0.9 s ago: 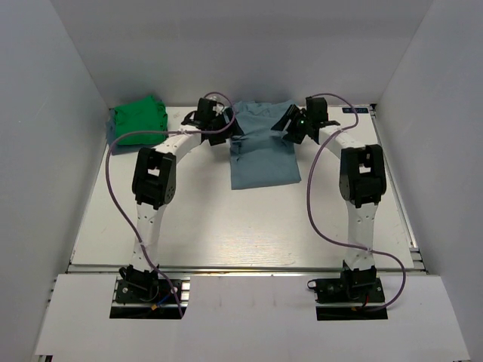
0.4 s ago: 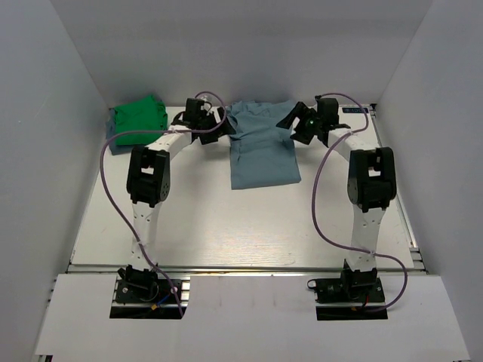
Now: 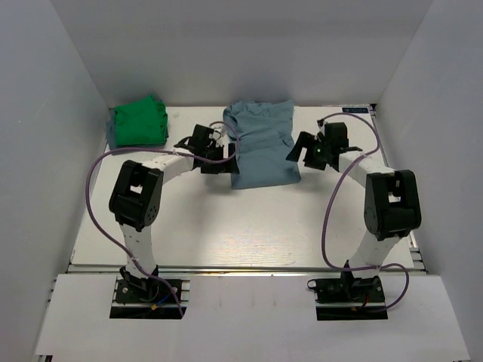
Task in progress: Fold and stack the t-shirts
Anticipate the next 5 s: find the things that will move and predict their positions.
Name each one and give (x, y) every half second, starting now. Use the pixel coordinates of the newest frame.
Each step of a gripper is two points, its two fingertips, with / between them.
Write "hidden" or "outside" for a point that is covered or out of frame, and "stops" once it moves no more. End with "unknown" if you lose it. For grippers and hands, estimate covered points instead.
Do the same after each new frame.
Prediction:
blue-gray t-shirt: (262, 145) (262, 145) (262, 145) (264, 153) (264, 170) (264, 176) (262, 171) (260, 165) stops
robot's left gripper: (219, 172)/(238, 172) (230, 183)/(239, 184) (238, 187)/(238, 187) (237, 192)/(237, 192) (232, 196)/(232, 196) (230, 175)/(230, 175) (227, 152)/(227, 152) (223, 142)/(223, 142) (216, 143)/(235, 140) (220, 151)/(239, 149) (225, 164)/(243, 165)
robot's right gripper: (287, 158)/(304, 164) (289, 174)/(303, 177) (293, 179)/(296, 180) (299, 188)/(299, 188) (309, 200)/(309, 200) (305, 179)/(305, 179) (300, 150)/(300, 150) (291, 139)/(291, 139) (288, 139)/(293, 141) (290, 138)/(308, 145) (294, 156)/(313, 163)

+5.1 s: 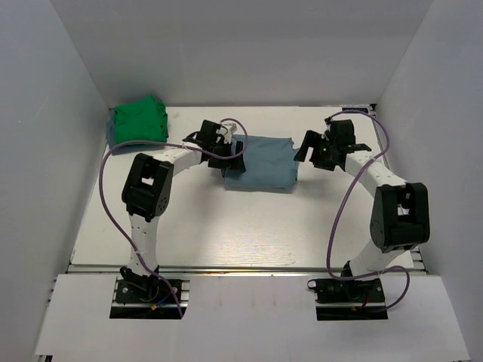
blue-gray t-shirt: (260, 163) (268, 162) (255, 155) (210, 129) (165, 107) (155, 111) (145, 113) (143, 113) (143, 114) (142, 114) (136, 116)
robot's left gripper: (227, 168)/(245, 170) (242, 167)/(249, 169) (233, 159)/(234, 159) (196, 122)/(197, 123) (150, 93)/(151, 94) (133, 97)/(135, 98) (115, 116)/(118, 116) (87, 115)/(110, 110) (106, 119)/(128, 114) (113, 117)/(133, 112) (110, 128)/(128, 120)
robot's right gripper: (295, 158)/(314, 165) (301, 167)/(321, 173) (310, 172)/(332, 177) (312, 175)/(333, 181) (312, 175)/(334, 181) (308, 174)/(329, 181) (307, 171)/(328, 177) (306, 171)/(326, 177) (305, 171)/(326, 178) (302, 176)/(322, 182) (300, 174)/(320, 180)

